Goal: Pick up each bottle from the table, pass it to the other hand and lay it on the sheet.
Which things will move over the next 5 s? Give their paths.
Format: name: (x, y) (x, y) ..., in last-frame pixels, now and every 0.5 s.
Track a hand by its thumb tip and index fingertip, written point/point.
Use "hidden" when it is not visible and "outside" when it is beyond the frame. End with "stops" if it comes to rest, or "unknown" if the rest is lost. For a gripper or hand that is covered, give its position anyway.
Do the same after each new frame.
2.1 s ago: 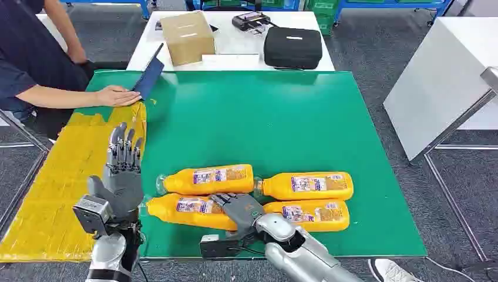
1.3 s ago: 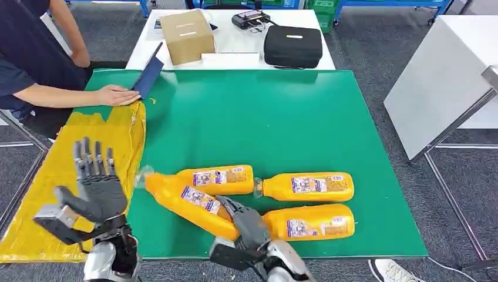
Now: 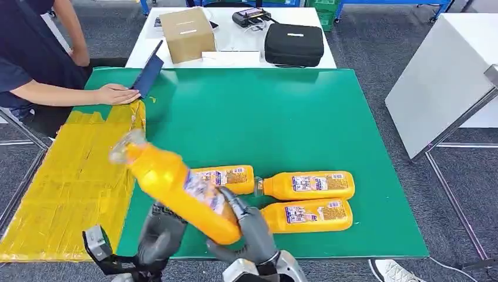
orange detergent bottle: (180, 190) (154, 210) (148, 216) (146, 213) (142, 191) (136, 157) (135, 159) (129, 158) (131, 160) (138, 168) (137, 167)
left robot hand: (160, 238) (170, 252) (178, 244) (175, 240) (167, 215) (148, 176) (139, 176) (134, 175) (137, 178) (114, 170) (101, 145)
right robot hand: (209, 243)/(219, 189) (192, 256)/(192, 199) (189, 260)/(185, 203) (190, 259)/(188, 204) (209, 243)/(212, 189) (255, 189)/(267, 144) (264, 162)/(269, 131) (250, 160)/(254, 133) (233, 166)/(238, 141) (222, 179)/(227, 150) (228, 196)/(228, 162)
human hand on the left: (126, 87)/(139, 92) (126, 87)/(139, 92) (126, 87)/(139, 92) (126, 87)/(139, 92) (126, 87)/(139, 92) (126, 87)/(140, 92) (127, 86)/(140, 91) (127, 85)/(140, 90) (127, 85)/(140, 90) (120, 84)/(132, 91) (102, 125)/(100, 138)

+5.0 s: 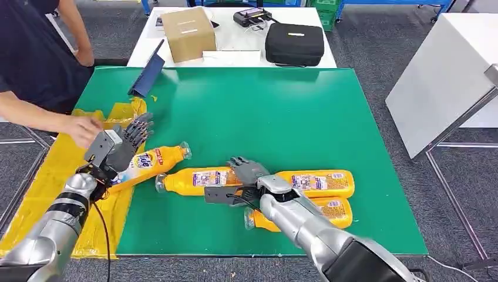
orange detergent bottle: (137, 167) (110, 157) (46, 130) (68, 80) (99, 78) (105, 80) stops
orange detergent bottle: (206, 181) (203, 177) (199, 160) (206, 131) (169, 153) (144, 173) (136, 181) (139, 183) (142, 177) (127, 176) (118, 197)
left robot hand: (101, 145) (90, 140) (71, 140) (44, 161) (95, 194) (147, 200) (149, 208) (158, 207) (157, 197) (134, 194) (129, 214)
right robot hand: (228, 196)/(228, 162) (226, 194)/(228, 161) (223, 187)/(227, 155) (223, 175)/(237, 136) (203, 195)/(207, 149) (184, 210)/(183, 163) (176, 218)/(161, 166) (174, 224)/(160, 168) (201, 224)/(207, 173) (257, 229)/(259, 174) (290, 243)/(290, 185)
human hand on the left: (102, 125)/(100, 138) (82, 142)/(78, 166) (40, 116)/(44, 150) (81, 93)/(91, 108) (106, 94)/(118, 105) (108, 99)/(121, 113) (105, 96)/(114, 108) (103, 91)/(108, 100) stops

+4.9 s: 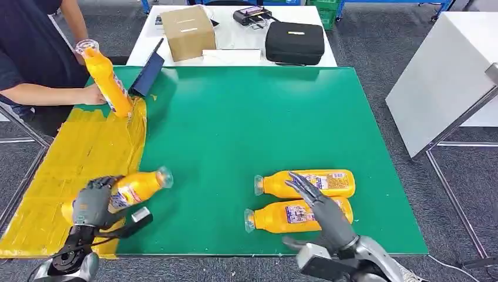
orange detergent bottle: (117, 196) (124, 199) (128, 189) (128, 192) (90, 179) (11, 128) (42, 107) (73, 86) (79, 82) stops
orange detergent bottle: (300, 215) (300, 215) (300, 215) (300, 215) (302, 206) (295, 207) (260, 190) (226, 173) (207, 180) (192, 193) (184, 200)
orange detergent bottle: (306, 184) (306, 184) (306, 184) (306, 184) (305, 177) (297, 178) (299, 179) stops
left robot hand: (126, 213) (138, 217) (122, 185) (117, 192) (114, 184) (120, 168) (142, 185) (164, 202) (179, 211) (194, 219) (203, 225)
right robot hand: (284, 239)/(286, 181) (313, 259)/(308, 201) (317, 249)/(315, 195) (320, 242)/(320, 194) (319, 228)/(321, 192) (310, 224)/(311, 193) (273, 217)/(284, 180) (235, 209)/(257, 168) (219, 218)/(236, 175) (207, 231)/(218, 187) (202, 238)/(210, 193)
human hand on the left: (103, 91)/(108, 100) (105, 93)/(111, 101) (79, 104)/(79, 114) (101, 163)/(96, 185) (79, 164)/(65, 180) (23, 111)/(37, 139) (50, 103)/(61, 121) (77, 94)/(85, 104) (84, 86)/(92, 94) (85, 79)/(95, 86) (86, 76)/(97, 83)
human hand on the right: (79, 59)/(88, 66) (81, 61)/(89, 68) (80, 60)/(89, 67) (80, 61)/(89, 68) (81, 62)/(89, 69) (76, 70)/(85, 76) outside outside outside (104, 71)/(116, 73) (104, 71)/(116, 73)

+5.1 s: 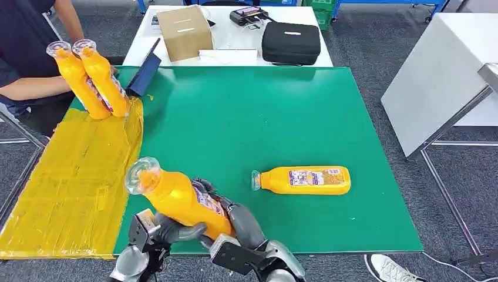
orange detergent bottle: (183, 200) (182, 196) (162, 185) (135, 184) (132, 179) (132, 177) (133, 174) (134, 171) (116, 165) (58, 131) (41, 80)
orange detergent bottle: (302, 180) (302, 180) (302, 180) (302, 180) (302, 180) (302, 180) (302, 180) (302, 176) (303, 172) (297, 157) (264, 138)
left robot hand: (205, 226) (204, 220) (184, 204) (144, 202) (143, 201) (143, 194) (144, 177) (151, 163) (149, 158) (133, 154) (128, 169)
right robot hand: (202, 238)/(210, 193) (212, 246)/(216, 193) (248, 239)/(252, 184) (312, 219)/(318, 168) (317, 209)/(323, 161) (313, 201)/(317, 158) (310, 195)/(314, 152) (310, 192)/(313, 155) (314, 188)/(314, 158) (303, 181)/(313, 151) (263, 173)/(285, 140)
human hand on the left: (86, 76)/(97, 83) (86, 76)/(97, 83) (86, 76)/(97, 83) (86, 77)/(97, 83) (89, 79)/(99, 85) (88, 80)/(98, 87) (82, 90)/(88, 98) (75, 133)/(69, 148) (103, 147)/(90, 169) (58, 116)/(55, 140) (56, 82)/(68, 102)

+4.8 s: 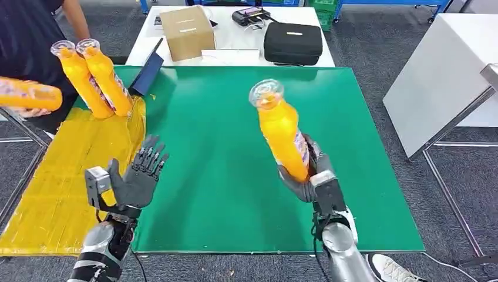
orange detergent bottle: (14, 93) (82, 61) stops
orange detergent bottle: (283, 132) (234, 146) (214, 169) (201, 179) (195, 183) (187, 175) (179, 165) (171, 154) (145, 163) (118, 173) (117, 175)
left robot hand: (114, 160) (148, 184) (176, 198) (196, 208) (209, 210) (204, 199) (196, 186) (188, 172) (164, 181) (140, 189) (138, 190)
right robot hand: (279, 167)/(303, 137) (237, 182)/(258, 145) (213, 202)/(236, 168) (202, 216)/(223, 178) (201, 222)/(216, 180) (211, 223)/(224, 177) (224, 224)/(235, 174) (237, 224)/(246, 171) (251, 214)/(258, 161) (264, 203)/(270, 151) (266, 202)/(270, 149)
human hand on the left: (35, 83)/(50, 111) (86, 80)/(96, 90) (85, 70)/(96, 77) stops

